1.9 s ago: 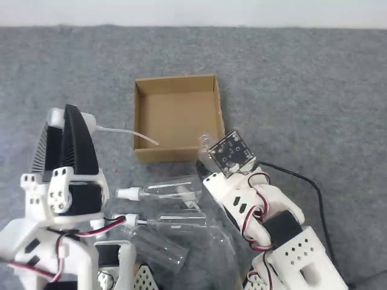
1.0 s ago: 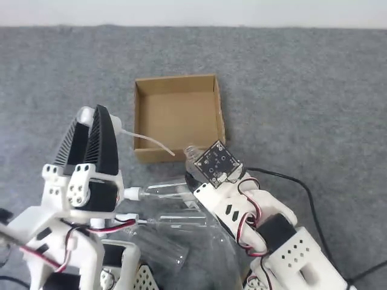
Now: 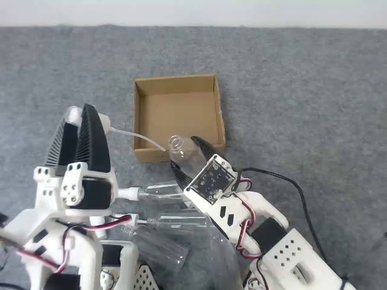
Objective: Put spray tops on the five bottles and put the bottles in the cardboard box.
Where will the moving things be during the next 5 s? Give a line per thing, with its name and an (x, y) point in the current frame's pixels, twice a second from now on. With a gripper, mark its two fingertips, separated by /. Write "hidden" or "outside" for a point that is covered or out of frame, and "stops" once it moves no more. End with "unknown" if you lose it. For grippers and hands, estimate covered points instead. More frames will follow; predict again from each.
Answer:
white spray top with tube: (98, 124) (98, 124) (98, 124) (99, 123) (101, 120) (101, 120) (98, 120) (107, 121) (118, 123) (131, 126) (146, 130)
clear plastic bottle: (190, 158) (190, 159) (184, 165) stops
left gripper: (68, 112)/(87, 104) (68, 112)/(87, 104) (68, 112)/(87, 104) (70, 111)/(88, 103) (73, 108)/(90, 100) (72, 108)/(89, 100) (68, 108)/(86, 100) (78, 109)/(97, 101) (92, 109)/(110, 102) (109, 110)/(126, 105) (129, 112)/(146, 110)
right gripper: (171, 161)/(191, 137) (171, 162)/(190, 138) (164, 167)/(183, 142) (164, 168)/(182, 143) (164, 168)/(182, 143) (164, 168)/(182, 143) (164, 168)/(182, 143) (164, 168)/(182, 143) (164, 168)/(182, 143) (164, 167)/(183, 142) (164, 165)/(184, 141)

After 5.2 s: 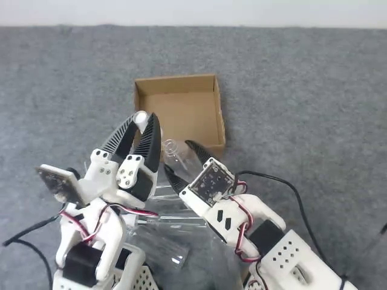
white spray top with tube: (152, 132) (156, 132) (162, 135) (168, 136) (174, 135) (178, 133) (177, 138) (177, 146) (185, 156) (187, 163) (188, 163)
clear plastic bottle: (185, 163) (185, 159) (187, 158) (188, 158) (190, 156) (189, 156) (184, 161) (181, 166) (180, 168) stops
left gripper: (137, 113)/(154, 112) (142, 115)/(159, 116) (149, 117)/(171, 120) (142, 118)/(170, 121) (113, 117)/(146, 117) (103, 118)/(136, 115) (105, 120)/(136, 115) (125, 123)/(156, 122) (145, 126)/(175, 132) (134, 126)/(164, 129) (106, 133)/(136, 129)
right gripper: (164, 164)/(185, 141) (162, 160)/(182, 135) (163, 159)/(182, 134) (165, 158)/(185, 133) (169, 155)/(191, 133) (171, 153)/(194, 133) (167, 159)/(190, 138) (164, 167)/(188, 143) (164, 172)/(187, 147) stops

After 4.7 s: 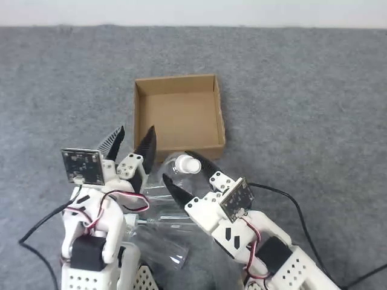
white spray top with tube: (186, 164) (190, 161) (191, 161) (191, 164) (190, 161) (176, 146) (169, 124) (166, 104) (162, 93) (158, 82) (155, 73)
clear plastic bottle: (175, 169) (179, 166) (182, 166) (184, 169) (183, 166) (176, 159) (171, 140) (167, 121) (164, 110) (161, 100) (158, 92)
clear bottle with spray top: (156, 192) (155, 193) (153, 196) (152, 200) stops
left gripper: (123, 126)/(154, 125) (95, 138)/(124, 132) (87, 147)/(112, 141) (90, 150)/(112, 145) (90, 150)/(111, 145) (84, 152)/(105, 146) (81, 153)/(102, 147) stops
right gripper: (163, 173)/(185, 151) (167, 170)/(189, 148) (170, 170)/(192, 149) (170, 174)/(192, 153) (168, 170)/(192, 149) (158, 161)/(184, 139) (154, 141)/(180, 123) (151, 121)/(177, 108) (149, 111)/(174, 98) (147, 101)/(171, 89) (145, 92)/(169, 81)

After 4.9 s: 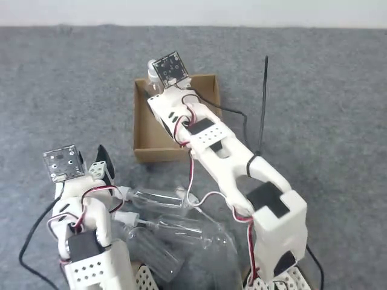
right gripper: (145, 92)/(169, 82) (144, 88)/(168, 78) (143, 83)/(167, 75) (141, 80)/(169, 72) (141, 80)/(172, 74) (142, 88)/(172, 79) (147, 99)/(174, 87) (151, 108)/(176, 94) (153, 113)/(177, 98) (156, 117)/(180, 102) (159, 118)/(183, 103)

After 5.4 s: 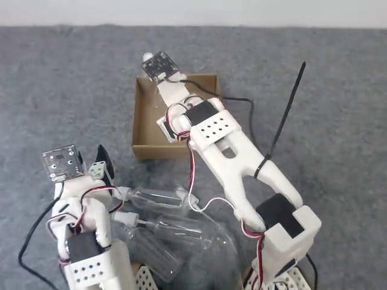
white spray top with tube: (193, 203) (193, 203) (193, 203) (193, 203) (193, 203) (193, 203) (193, 203) (194, 202) (195, 202) (197, 198) (198, 178)
clear plastic bottle: (225, 260) (225, 260) (225, 260) (225, 260) (225, 260) (225, 260) (227, 260) (229, 261) (230, 261) (235, 257) (242, 230)
right gripper: (161, 120)/(185, 105) (168, 125)/(192, 109) (180, 144)/(204, 128) (190, 163)/(214, 147) (199, 182)/(223, 166) (209, 201)/(232, 184) (208, 216)/(230, 197) (205, 230)/(225, 210) (206, 238)/(226, 217) (219, 230)/(243, 217) (228, 208)/(255, 201)

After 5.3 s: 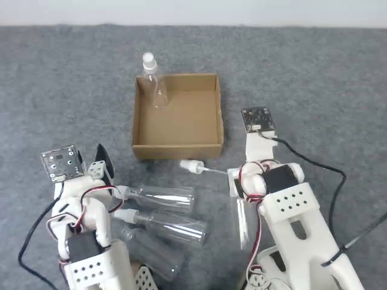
clear plastic bottle: (245, 216) (246, 216) (248, 216) (249, 216) (250, 216) (252, 216) (252, 216) (252, 216) (252, 216) (252, 216) (253, 211)
right gripper: (233, 197)/(262, 193) (233, 196)/(262, 192) (233, 196)/(263, 190) (233, 197)/(263, 189) (232, 202)/(260, 190) (230, 206)/(257, 191) (230, 208)/(256, 192) (229, 209)/(256, 193) (230, 207)/(256, 192) (231, 208)/(255, 194) (233, 203)/(257, 189)

